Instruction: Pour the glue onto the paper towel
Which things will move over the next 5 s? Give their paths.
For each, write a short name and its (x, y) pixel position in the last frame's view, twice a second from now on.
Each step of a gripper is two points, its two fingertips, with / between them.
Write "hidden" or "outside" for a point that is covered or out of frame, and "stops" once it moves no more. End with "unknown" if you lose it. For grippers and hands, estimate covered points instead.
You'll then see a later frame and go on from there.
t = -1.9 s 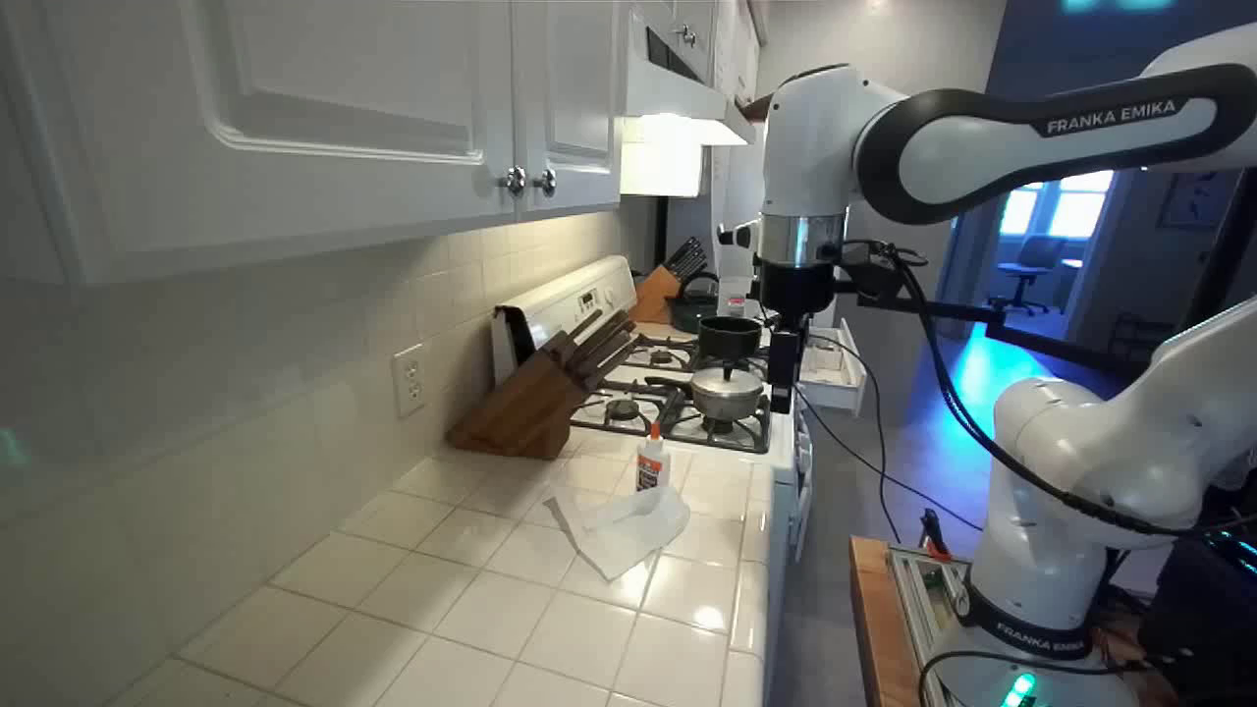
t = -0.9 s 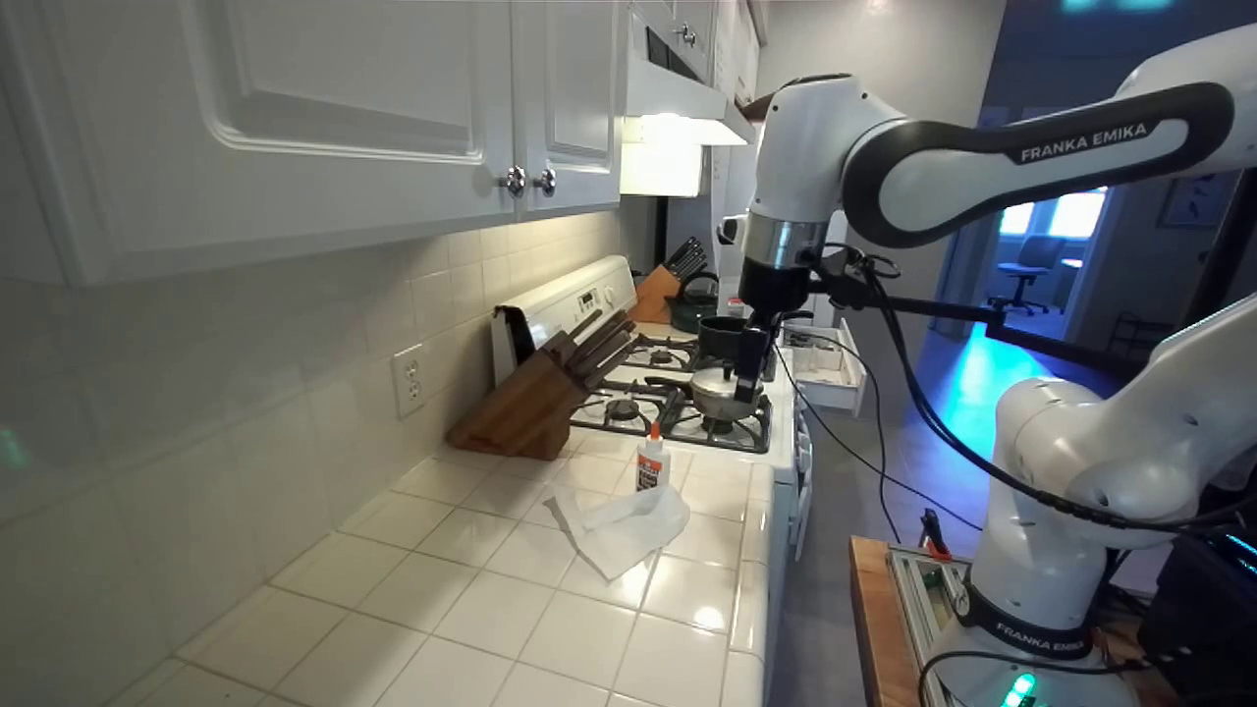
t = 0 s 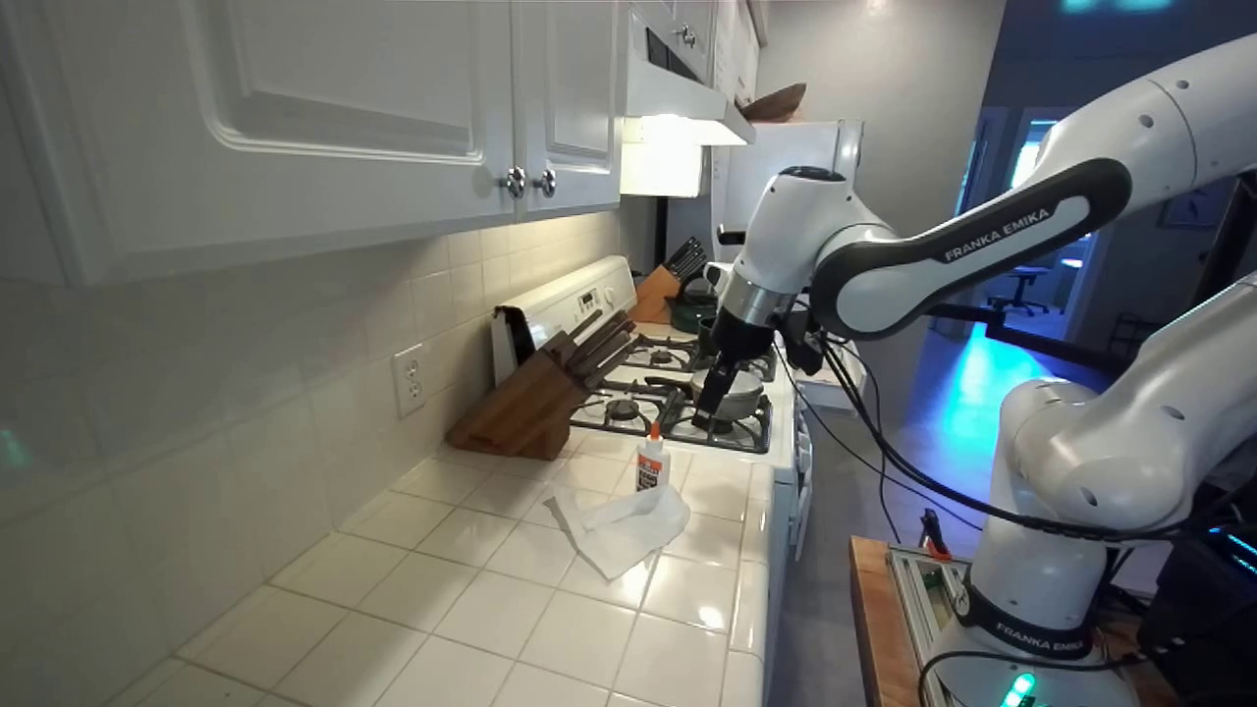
gripper: (713, 393)/(698, 423) (693, 397)/(682, 427) (694, 407)/(684, 438) (686, 421)/(673, 454) (671, 436)/(658, 468) (664, 446)/(652, 479) (663, 448)/(650, 481) (660, 454)/(647, 487) (657, 456)/(646, 483) (652, 468)/(648, 478) (652, 465)/(648, 475)

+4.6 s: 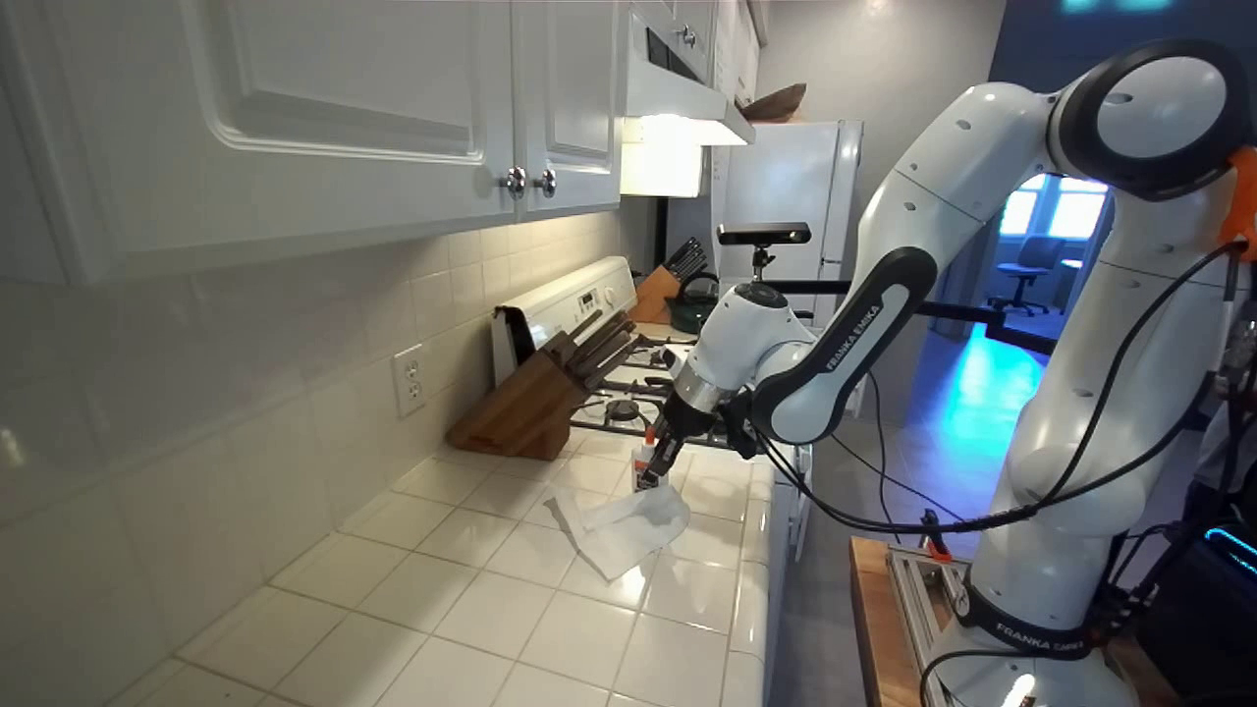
white glue bottle with orange cap: (650, 467) (654, 462) (657, 456) (660, 451) (661, 449) (665, 445) (675, 437) stops
gripper: (652, 468)/(648, 478) (650, 463)/(647, 472) (655, 452)/(653, 463) (663, 446)/(665, 457) (664, 443)/(667, 454) (665, 444)/(668, 455) (681, 436)/(688, 446) (678, 424)/(690, 432) stops

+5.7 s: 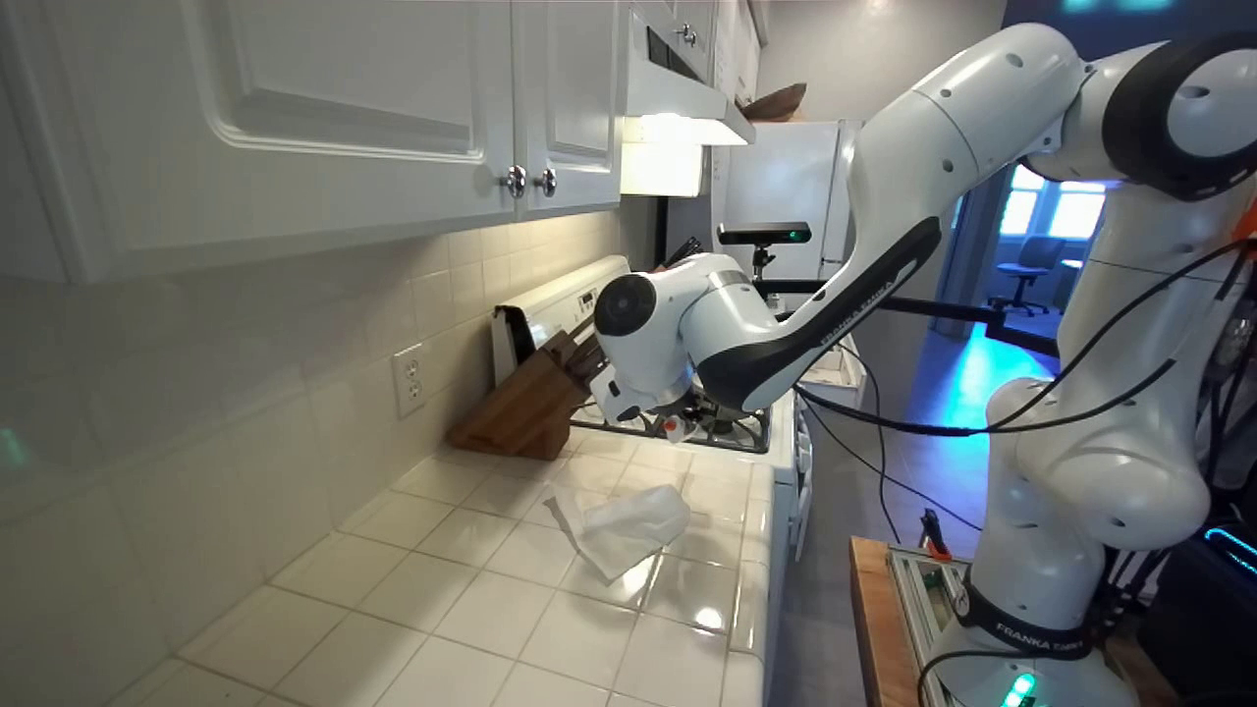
white glue bottle with orange cap: (680, 424) (663, 432) (657, 433) (650, 436) hidden hidden hidden hidden hidden hidden hidden
gripper: (674, 418)/(688, 421) (654, 426)/(669, 427) (648, 424)/(663, 423) (646, 414)/(660, 410) (639, 400)/(654, 395) (630, 397)/(644, 393) stops

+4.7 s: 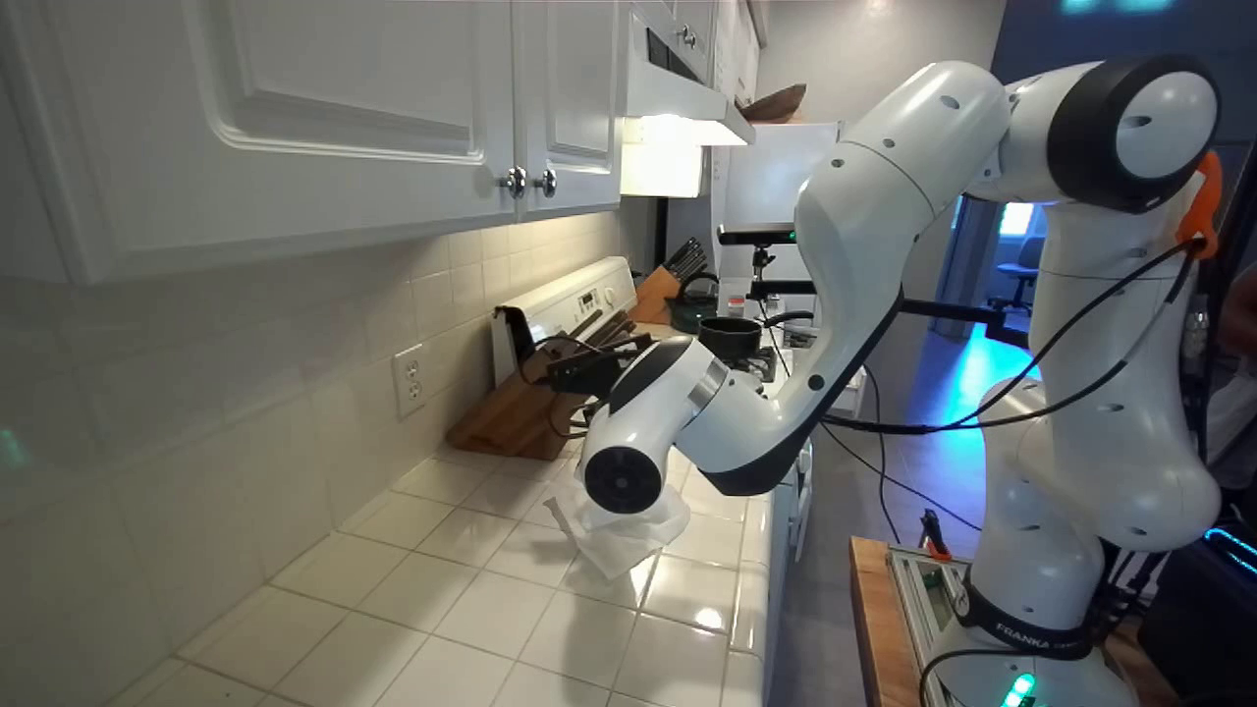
gripper: (622, 392)/(636, 388) (622, 392)/(636, 388) (624, 394)/(639, 391) (632, 403)/(646, 400) (634, 410)/(648, 406) (631, 432)/(645, 428) (622, 432)/(637, 429) (618, 444)/(633, 441) (625, 439)/(641, 437) (629, 446)/(644, 445) (645, 459)/(660, 458)

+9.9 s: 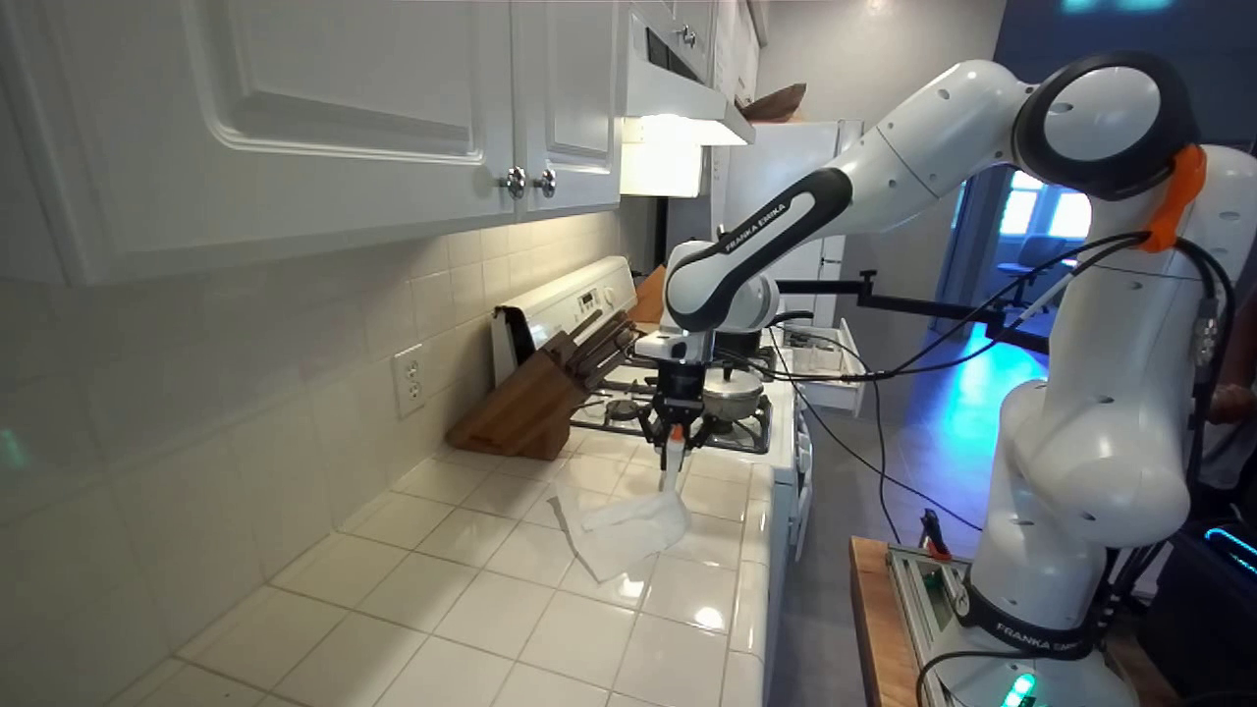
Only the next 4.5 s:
gripper: (665, 468)/(679, 469) (666, 468)/(679, 469) (666, 468)/(679, 469) (658, 466)/(687, 468) (647, 457)/(697, 460) (653, 454)/(703, 453) (652, 450)/(702, 447) (653, 443)/(704, 441) (658, 435)/(709, 430) (682, 418)/(729, 405)

